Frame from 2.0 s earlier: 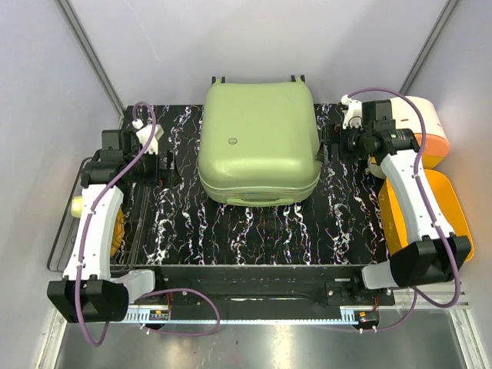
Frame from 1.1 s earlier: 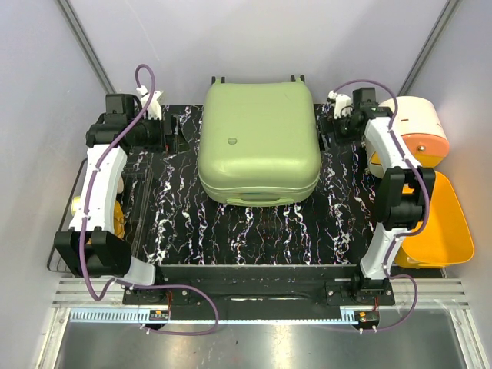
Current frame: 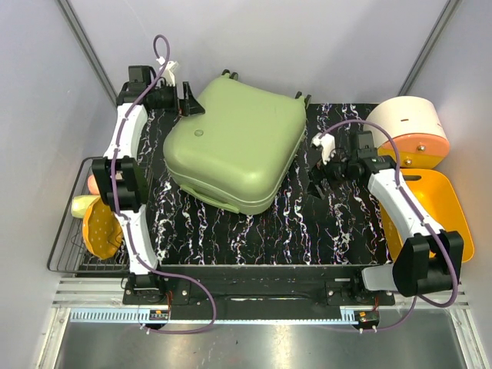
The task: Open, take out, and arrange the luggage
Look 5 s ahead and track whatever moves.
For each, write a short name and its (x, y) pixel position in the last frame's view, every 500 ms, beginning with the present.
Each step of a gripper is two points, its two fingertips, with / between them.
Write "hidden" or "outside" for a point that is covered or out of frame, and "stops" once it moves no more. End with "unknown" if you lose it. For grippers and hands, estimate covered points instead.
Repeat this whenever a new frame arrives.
green hard-shell suitcase: (234, 144) (251, 148) (256, 149) (252, 145) (247, 141) (245, 140) (245, 140) (245, 140) (237, 136) stops
left gripper: (204, 112)/(188, 86) (197, 108)/(178, 81) (194, 115)/(175, 88) (196, 132)/(178, 105) (198, 149)/(182, 123) (201, 159)/(185, 132) (204, 163)/(189, 136) (209, 167)/(194, 141) (224, 180)/(221, 157) (225, 170)/(230, 149) (217, 155)/(220, 133)
right gripper: (309, 192)/(314, 170) (300, 202)/(298, 180) (297, 205)/(291, 184) (300, 204)/(294, 184) (302, 203)/(297, 184) (305, 199)/(301, 181) (310, 190)/(306, 174) (313, 182)/(309, 167) (298, 182)/(295, 169) (300, 179)/(295, 167) (311, 167)/(308, 158)

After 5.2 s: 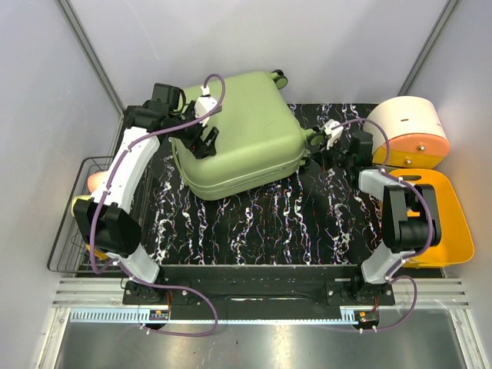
green hard-shell suitcase: (238, 135) (238, 135) (238, 135) (238, 135) (238, 135) (238, 137) (242, 144) (248, 151) (247, 148) (244, 137) (244, 137)
left gripper: (214, 154)/(217, 130) (211, 147)/(212, 122) (213, 143)/(213, 117) (205, 140)/(200, 113) (182, 145)/(166, 118) (191, 151)/(169, 125) (187, 136)/(166, 109) (183, 132)/(164, 104) (206, 173)/(185, 145) (199, 139)/(175, 111) (195, 136)/(168, 110)
right gripper: (314, 162)/(311, 154) (309, 145)/(310, 138) (309, 135)/(312, 126) (302, 120)/(310, 110) (303, 113)/(321, 96) (298, 142)/(321, 118) (295, 172)/(317, 144) (290, 194)/(310, 165) (270, 193)/(290, 162) (262, 182)/(279, 156) (286, 179)/(302, 161)

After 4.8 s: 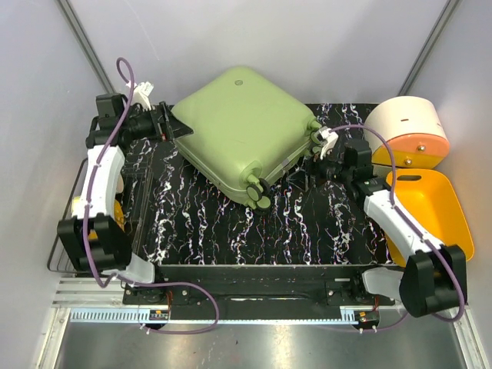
green hard-shell suitcase: (244, 137) (244, 137) (244, 137) (244, 137) (243, 137) (241, 136) (239, 133) (238, 131) (236, 130) (233, 129) (231, 129)
left gripper: (193, 132)/(165, 105) (201, 145)/(173, 119) (215, 158)/(190, 130) (262, 190)/(259, 171) (276, 197)/(286, 188) (255, 202)/(266, 193) (238, 195)/(252, 185) (232, 190)/(247, 180) (228, 193)/(243, 181) (226, 198)/(240, 183) (216, 180)/(223, 159)
right gripper: (287, 179)/(304, 160) (285, 179)/(298, 163) (281, 177)/(291, 163) (294, 176)/(298, 164) (301, 176)/(303, 164) (304, 174)/(304, 164) (313, 167)/(313, 157) (319, 154)/(320, 146) (312, 140)/(314, 132) (301, 126)/(304, 118) (310, 104)/(321, 91)

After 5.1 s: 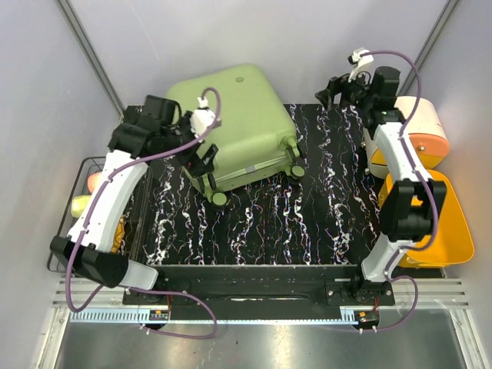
green hard-shell suitcase: (231, 129) (231, 129) (231, 129) (232, 130) (243, 146) (253, 151) (263, 153) (257, 150) (245, 144) stops
left gripper: (212, 171)/(215, 148) (190, 155)/(178, 127) (182, 147)/(164, 121) (184, 135)/(167, 106) (198, 127)/(179, 99) (219, 118)/(204, 91) (201, 125)/(187, 96) (201, 150)/(190, 120) (211, 179)/(203, 149) (212, 186)/(206, 157) (211, 186)/(205, 157)
right gripper: (316, 96)/(331, 81) (296, 138)/(299, 113) (286, 157)/(280, 131) (290, 161)/(290, 132) (298, 190)/(301, 162) (323, 193)/(326, 172) (318, 201)/(322, 184) (305, 200)/(306, 182) (291, 196)/(288, 177) (281, 194)/(277, 176) (273, 193)/(269, 176)

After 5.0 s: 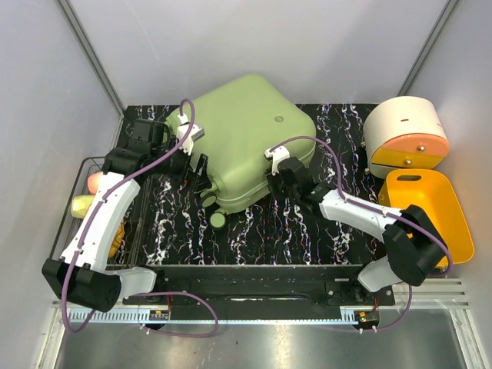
green hard-shell suitcase: (242, 143) (242, 143) (242, 143) (242, 143) (242, 143) (242, 147) (242, 151) (242, 151) (242, 151) (242, 151) (251, 152)
left gripper: (211, 186)/(205, 157) (210, 187)/(205, 158) (210, 197)/(209, 170) (213, 205)/(218, 182) (212, 205)/(221, 184) (200, 204)/(210, 186) (188, 204)/(197, 188) (184, 203)/(193, 186) (181, 195)/(186, 175) (180, 145)/(162, 116) (206, 129)/(189, 99)
right gripper: (272, 193)/(268, 176) (276, 191)/(272, 177) (278, 189)/(275, 178) (278, 188)/(274, 178) (287, 185)/(283, 176) (298, 188)/(294, 179) (310, 191)/(306, 181) (321, 175)/(320, 167) (315, 158)/(320, 155) (314, 158)/(319, 155) (324, 190)/(327, 181)

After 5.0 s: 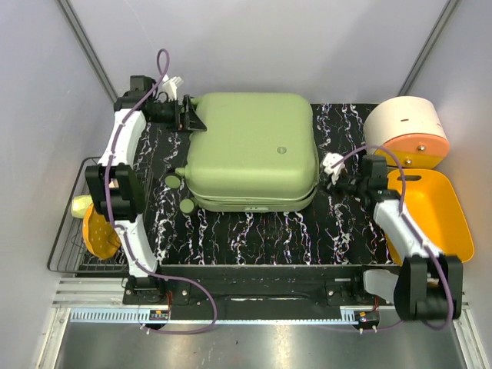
left gripper: (206, 129)/(189, 99) (204, 124)/(187, 95) (177, 138)/(156, 114) (171, 148)/(171, 129) (170, 151)/(177, 136) (170, 150)/(178, 135) (170, 138)/(179, 125) (171, 130)/(181, 118) stops
right gripper: (324, 190)/(327, 181) (305, 204)/(310, 197) (303, 200)/(309, 194) (301, 198)/(307, 193) (303, 196)/(309, 191) (314, 183)/(320, 179) (315, 180)/(321, 177) (320, 181)/(326, 177) (328, 172)/(334, 167) (329, 158)/(333, 151) (326, 151)/(327, 142)

